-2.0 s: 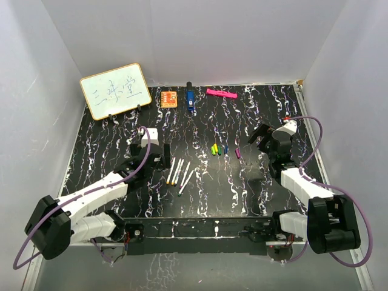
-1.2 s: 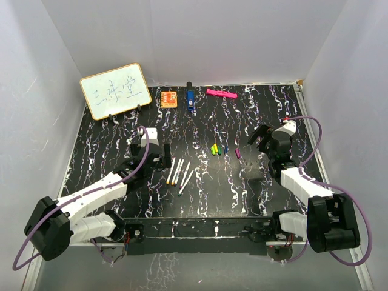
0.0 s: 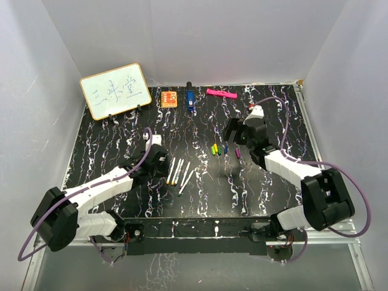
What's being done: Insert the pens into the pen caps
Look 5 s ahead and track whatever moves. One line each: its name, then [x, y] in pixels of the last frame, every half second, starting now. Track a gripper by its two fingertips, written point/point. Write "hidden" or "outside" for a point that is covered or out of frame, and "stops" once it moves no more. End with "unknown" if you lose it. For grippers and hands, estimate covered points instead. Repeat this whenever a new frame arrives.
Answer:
white pen with lime-yellow end: [171, 171] [171, 171] [171, 171] [171, 171] [171, 171] [171, 171] [171, 171] [170, 171] [169, 170] [169, 167] [170, 162]
robot's left gripper: [154, 169]/[166, 169] [158, 168]/[169, 169] [162, 164]/[173, 167] [158, 163]/[167, 164] [163, 166]/[171, 167] [165, 168]/[173, 169] [168, 170]/[173, 171] [168, 170]/[171, 170] [168, 170]/[170, 171] [167, 169]/[169, 169] [166, 158]/[169, 159]
robot's right gripper: [223, 131]/[241, 133] [225, 138]/[230, 138] [229, 126]/[233, 127] [236, 121]/[240, 123] [236, 121]/[240, 123] [236, 121]/[240, 123] [235, 121]/[239, 123] [235, 121]/[239, 123] [235, 123]/[239, 124] [221, 137]/[226, 137] [214, 141]/[220, 141]

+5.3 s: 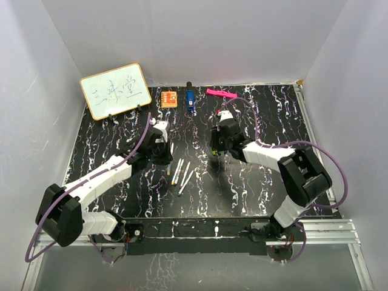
white pen with lime-yellow end: [170, 159] [175, 161] [177, 163] [177, 163] [177, 163] [186, 165] [199, 162] [206, 159] [209, 160] stops
lime green pen cap: [213, 151] [213, 151] hidden hidden hidden [210, 127] [209, 131] [210, 134] stops
robot's left gripper: [170, 158]/[173, 158] [176, 161]/[178, 162] [178, 162]/[179, 162] [177, 163]/[179, 163] [177, 163]/[179, 163] [185, 164]/[186, 165] [201, 162]/[203, 163] [209, 157]/[211, 157] stops
robot's right gripper: [210, 144]/[214, 143] [210, 147]/[213, 147] [211, 149]/[215, 148] [212, 149]/[215, 149] [211, 150]/[213, 149] [207, 126]/[209, 125] [208, 130]/[209, 129] [211, 134]/[212, 134] [212, 130]/[213, 130] stops

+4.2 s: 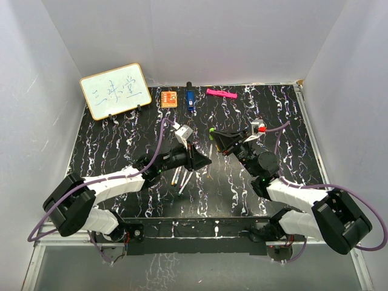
white pen with lime-yellow end: [210, 161] [210, 160] [210, 160] [210, 159] [209, 159] [209, 158] [209, 157] [206, 154] [203, 151] [199, 148] [182, 144]
lime green pen cap: [212, 133] [212, 135] [212, 136] [212, 137] [211, 137] [210, 138] [210, 139] [207, 137] [203, 134] [199, 131] [182, 129]
robot's left gripper: [211, 160]/[212, 161] [210, 159]/[211, 160] [210, 159]/[211, 160] [210, 159]/[211, 160] [210, 159]/[212, 159] [210, 157]/[211, 158] [209, 154]/[211, 155] [207, 149]/[208, 150] [203, 147]/[204, 148] [199, 145]/[201, 146] [183, 144]/[185, 144]
robot's right gripper: [212, 131]/[213, 130] [212, 130]/[214, 129] [212, 133]/[213, 132] [212, 134]/[213, 134] [212, 134]/[213, 134] [210, 135]/[211, 135] [209, 138]/[211, 137] [206, 135]/[208, 134] [203, 135]/[205, 134] [197, 130]/[202, 129] [207, 118]/[216, 116]

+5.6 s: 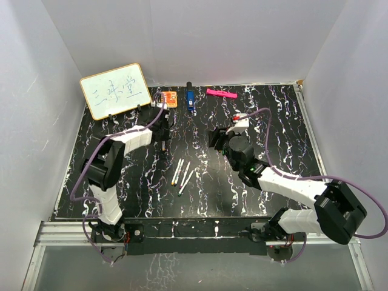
robot's left gripper: [163, 136]/[165, 136] [161, 134]/[163, 134] [158, 136]/[164, 135] [162, 140]/[169, 140] [170, 157]/[176, 158] [173, 166]/[180, 167] [173, 167]/[180, 168] [171, 166]/[178, 168] [170, 164]/[177, 165] [169, 165]/[176, 165] [170, 167]/[177, 168]
robot's right gripper: [209, 130]/[219, 130] [208, 133]/[218, 132] [207, 133]/[220, 133] [227, 125]/[233, 126] [228, 127]/[233, 129] [227, 128]/[232, 130] [226, 131]/[231, 132] [225, 132]/[230, 134] stops

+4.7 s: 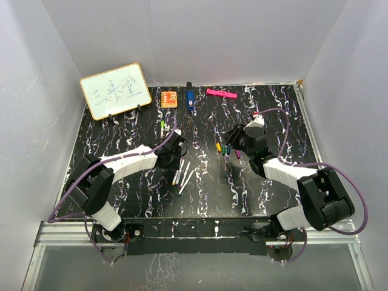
white pen with yellow-orange end: [177, 172] [175, 172] [174, 172] [173, 172] [174, 172] [174, 172] [173, 169] [172, 160] [170, 153] stops
robot's left gripper: [169, 166]/[176, 166] [170, 168]/[177, 168] [169, 171]/[175, 172] [167, 174]/[173, 175] [171, 172]/[175, 173] [173, 174]/[174, 174] [171, 172]/[173, 172] [168, 158]/[171, 158] [169, 154]/[171, 154] stops
robot's right gripper: [224, 134]/[228, 136] [223, 135]/[228, 136] [223, 135]/[228, 136] [224, 134]/[228, 136] [224, 132]/[229, 134] [224, 132]/[229, 134] [220, 132]/[226, 133] [214, 141]/[220, 141] [214, 143]/[220, 142] [214, 146]/[218, 145] [214, 147]/[218, 147]

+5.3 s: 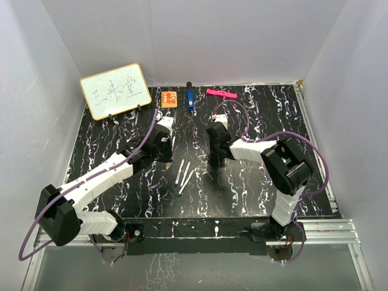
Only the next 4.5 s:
white pen with yellow-orange end: [171, 152] [171, 153] [180, 155] [194, 155] [207, 154] [211, 152] stops
robot's left gripper: [170, 154]/[172, 154] [170, 154]/[172, 154] [176, 157]/[178, 157] [196, 155]/[197, 155] [206, 157]/[208, 157] [211, 153]/[213, 154] stops
robot's right gripper: [213, 148]/[218, 147] [214, 149]/[216, 149] [214, 145]/[216, 145] [215, 125]/[217, 125] stops

